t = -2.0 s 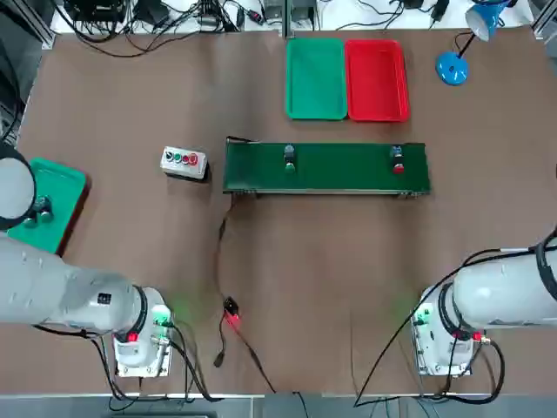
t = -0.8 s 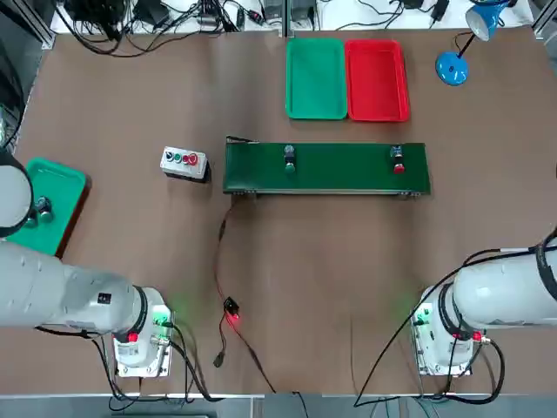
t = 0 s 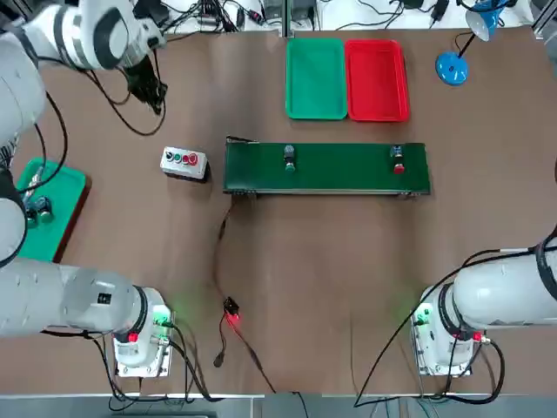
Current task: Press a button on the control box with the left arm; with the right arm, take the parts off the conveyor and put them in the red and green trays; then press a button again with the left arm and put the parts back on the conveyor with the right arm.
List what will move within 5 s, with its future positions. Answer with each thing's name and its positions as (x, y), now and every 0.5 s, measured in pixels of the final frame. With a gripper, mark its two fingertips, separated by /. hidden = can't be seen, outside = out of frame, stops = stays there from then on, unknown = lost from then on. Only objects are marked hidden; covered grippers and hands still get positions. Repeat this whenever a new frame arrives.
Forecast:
left gripper: (157, 114)/(160, 112) (171, 144)/(174, 143) (179, 154)/(182, 153) (181, 158)/(184, 157) (182, 161)/(186, 160) (174, 146)/(180, 145) (139, 81)/(158, 82) (102, 35)/(129, 35) outside outside outside
right gripper: outside outside outside outside outside outside (438, 35)/(468, 37) (426, 52)/(455, 55) (412, 79)/(440, 81) (397, 110)/(422, 111) (393, 127)/(414, 127)

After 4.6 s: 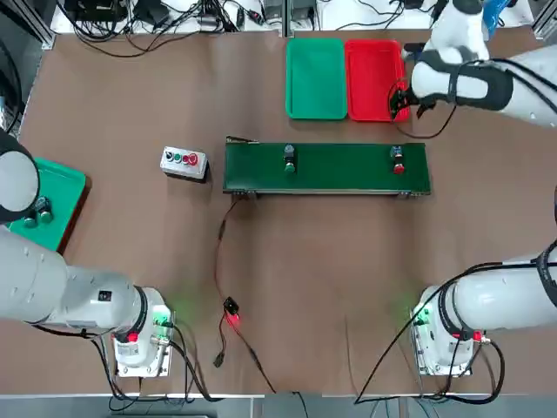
red push-button part: (398, 160) (398, 160) (398, 160) (398, 160) (397, 135) (397, 110) (397, 93) (396, 87) (393, 90) stops
right gripper: (393, 116)/(419, 117) (393, 129)/(413, 130) (392, 143)/(408, 143) (391, 157)/(403, 157) (391, 132)/(403, 132) (391, 107)/(402, 107) (391, 90)/(402, 89) (391, 84)/(401, 83) (388, 88)/(398, 87) (383, 89)/(398, 88) (376, 81)/(398, 81)

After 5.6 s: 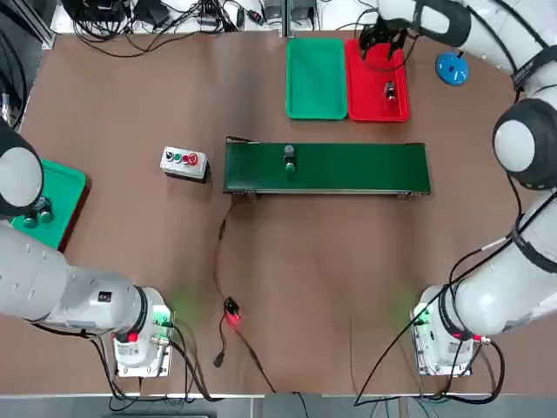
green push-button part: (290, 159) (290, 159) (290, 159) (290, 159) (290, 159) (290, 158) (290, 158) (290, 157) (296, 133) (319, 93) hidden
right gripper: (363, 58)/(388, 59) (331, 83)/(357, 85) (299, 107)/(326, 111) (286, 136)/(310, 139) (282, 156)/(300, 157) (284, 156)/(296, 156) (284, 155)/(295, 155) (284, 155)/(295, 155) (290, 129)/(301, 129) (312, 90)/(324, 90) (320, 80)/(331, 80)

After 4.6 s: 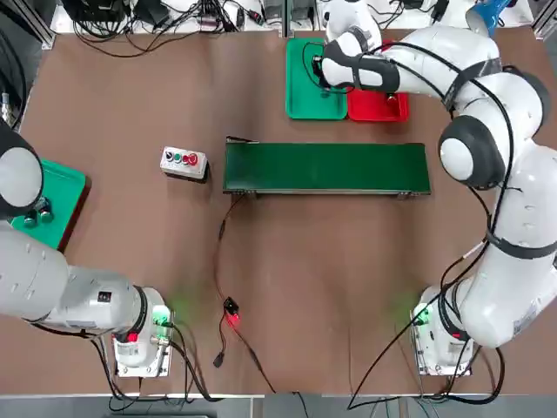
right gripper: (318, 82)/(329, 82) (321, 80)/(332, 80) (322, 83)/(333, 83) (321, 87)/(333, 87) (319, 86)/(336, 87) (321, 79)/(343, 80) (346, 45)/(369, 48) (374, 15)/(399, 18) outside outside outside

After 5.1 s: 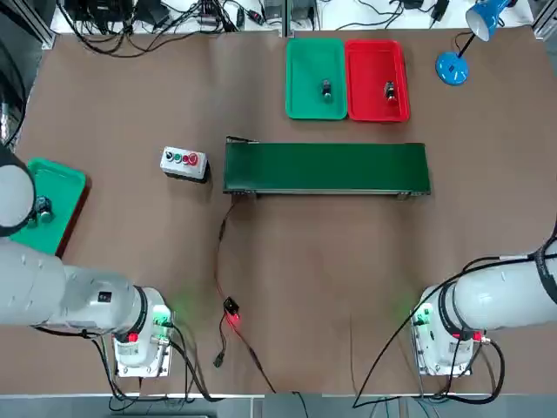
left gripper: (102, 31)/(107, 30) (127, 72)/(131, 71) (142, 100)/(146, 98) (157, 127)/(160, 126) (166, 145)/(170, 144) (172, 156)/(176, 155) (175, 158)/(178, 157) (174, 154)/(177, 153) (166, 123)/(170, 122) (156, 83)/(160, 81) outside

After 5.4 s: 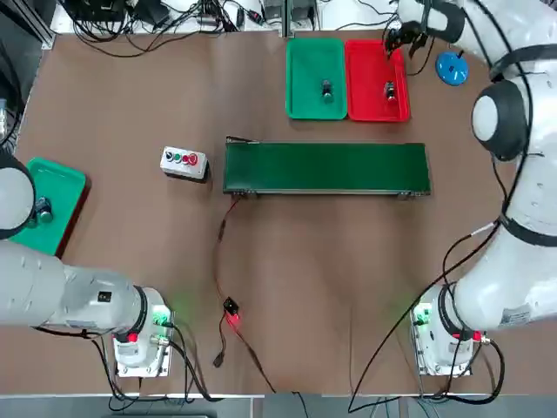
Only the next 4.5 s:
red push-button part: (391, 92) (391, 92) (391, 92) (391, 92) (391, 92) (391, 92) (391, 92) (393, 87) (395, 77) (405, 101)
right gripper: (388, 58)/(411, 58) (383, 76)/(405, 74) (381, 84)/(403, 83) (379, 88)/(400, 86) (381, 89)/(399, 87) (383, 89)/(397, 88) (385, 90)/(396, 89) (386, 84)/(398, 83) (390, 72)/(400, 71) (399, 97)/(409, 96)

